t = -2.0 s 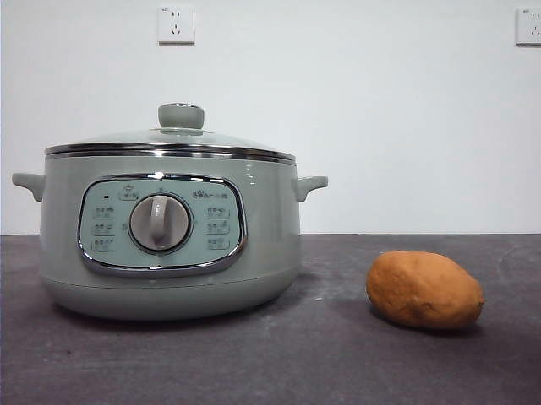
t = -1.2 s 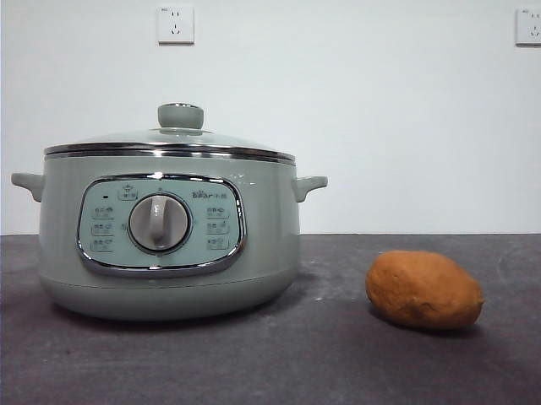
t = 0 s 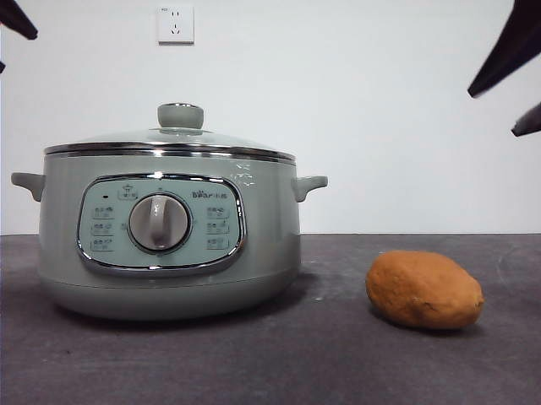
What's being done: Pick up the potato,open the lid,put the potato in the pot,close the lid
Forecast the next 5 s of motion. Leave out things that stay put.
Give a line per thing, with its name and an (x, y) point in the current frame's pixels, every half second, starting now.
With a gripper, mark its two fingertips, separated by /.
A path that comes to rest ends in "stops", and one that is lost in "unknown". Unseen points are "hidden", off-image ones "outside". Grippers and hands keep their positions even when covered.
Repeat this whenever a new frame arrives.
orange-brown potato: (424, 289) (424, 289) (425, 290) (438, 289) (444, 241) (452, 244) (436, 219) (395, 160) (252, 121) hidden hidden
left gripper: (36, 37)/(3, 68) (47, 22)/(2, 67) (47, 22)/(2, 66) (55, 16)/(10, 61) (140, 18)/(94, 54) (190, 99)/(142, 112) (205, 124)/(161, 127) outside outside outside outside
right gripper: (471, 94)/(514, 133) (382, 156)/(463, 185) (378, 281)/(448, 282) (397, 283)/(454, 279) (402, 232)/(459, 231) (407, 235)/(466, 234) (394, 209)/(453, 208) (360, 149)/(420, 148) (223, 107)/(278, 116) (173, 190)/(224, 198) (155, 203)/(221, 213)

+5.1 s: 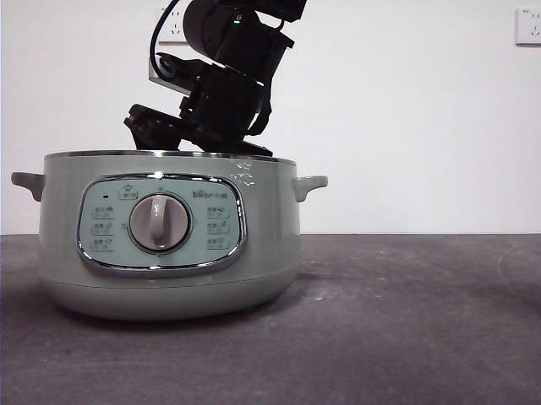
glass pot lid with knob: hidden (66, 21) (165, 127) (171, 137) (172, 141) stops
left gripper: outside outside (198, 105)/(153, 108) (205, 119)/(161, 122) (206, 124)/(162, 127) (221, 106)/(158, 117) outside outside outside outside outside
right gripper: (152, 202)/(221, 213) (239, 3)/(305, 24) outside outside outside outside outside outside outside outside outside

